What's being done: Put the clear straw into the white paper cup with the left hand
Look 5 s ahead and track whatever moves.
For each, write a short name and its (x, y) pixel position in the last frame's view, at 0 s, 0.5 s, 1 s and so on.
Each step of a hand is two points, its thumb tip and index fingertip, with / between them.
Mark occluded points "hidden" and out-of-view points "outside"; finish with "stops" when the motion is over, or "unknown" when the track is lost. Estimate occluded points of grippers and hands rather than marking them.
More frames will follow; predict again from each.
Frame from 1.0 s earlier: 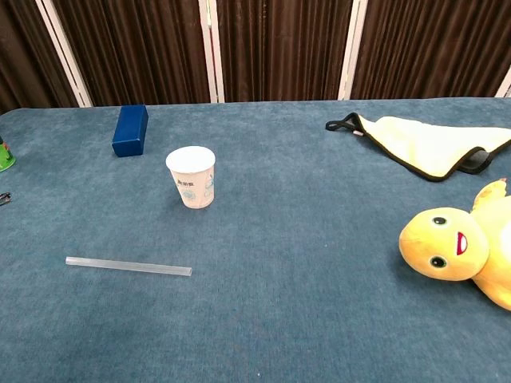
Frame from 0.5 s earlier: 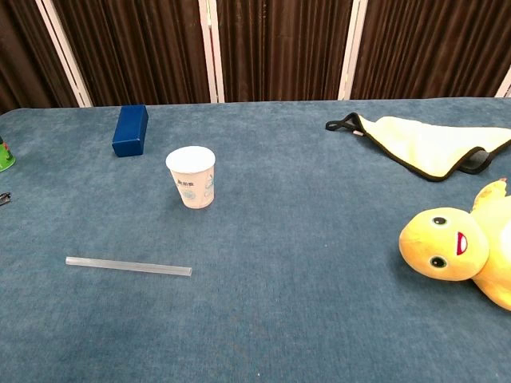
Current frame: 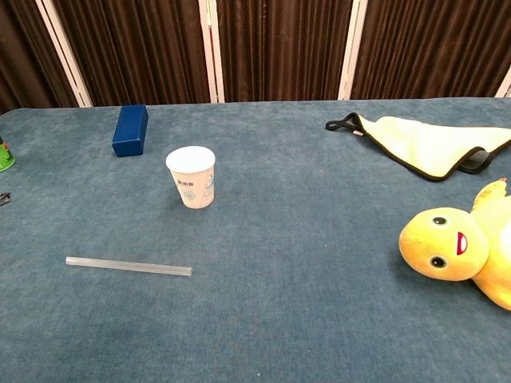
clear straw: (129, 266) (129, 266) (129, 266) (129, 266) (129, 266) (129, 266) (125, 266) (134, 220) (172, 130) (197, 103) (210, 116)
left robot hand: outside (26, 247)/(48, 212) (84, 257)/(98, 232) (129, 266)/(137, 248) (136, 271)/(143, 255) (136, 277)/(141, 263) (133, 274)/(139, 266) (145, 228)/(152, 220) (177, 132)/(181, 124) (201, 102)/(203, 93) (216, 113)/(218, 104)

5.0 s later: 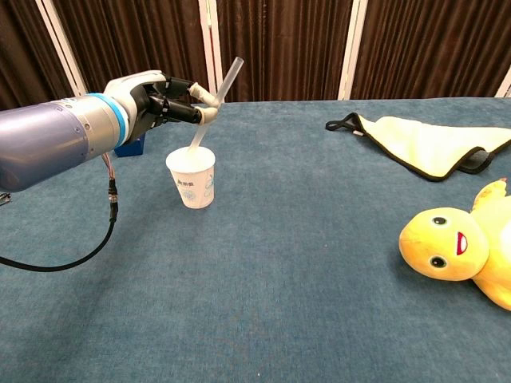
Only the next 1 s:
clear straw: (210, 116) (214, 148) (212, 150)
left robot hand: (216, 113)/(218, 104) (197, 117)/(200, 101) (180, 120)/(185, 99)

